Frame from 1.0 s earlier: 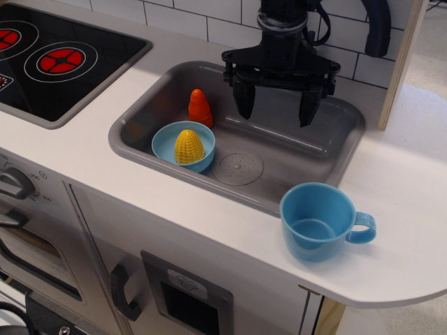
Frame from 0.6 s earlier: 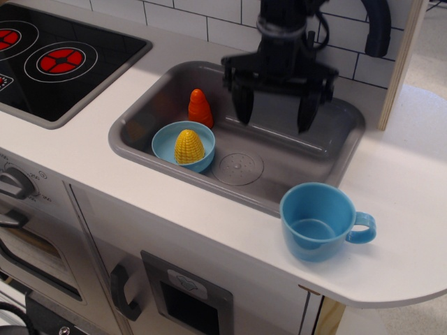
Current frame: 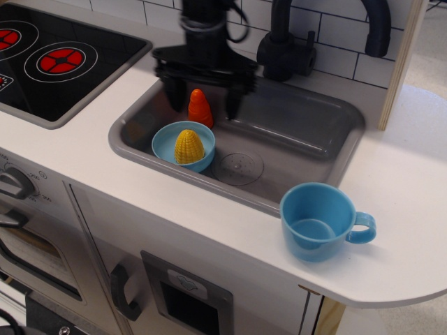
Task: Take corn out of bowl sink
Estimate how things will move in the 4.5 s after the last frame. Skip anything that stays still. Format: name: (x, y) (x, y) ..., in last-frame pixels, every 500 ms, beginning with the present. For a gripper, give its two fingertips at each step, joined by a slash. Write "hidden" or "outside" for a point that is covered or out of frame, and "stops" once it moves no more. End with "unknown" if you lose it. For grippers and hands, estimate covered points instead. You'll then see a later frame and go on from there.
yellow toy corn: (189, 148) (189, 148) (189, 148) (189, 146) (195, 138) (200, 129) (227, 132) (277, 150) (305, 165) (304, 166)
black robot gripper: (177, 111)/(231, 119) (156, 125)/(208, 131) (151, 135)/(202, 138) (154, 144)/(203, 146) (167, 136)/(208, 135) (181, 127)/(214, 125) (212, 129)/(240, 126) (264, 144)/(292, 143) (288, 158)/(322, 154) (268, 150)/(318, 145)

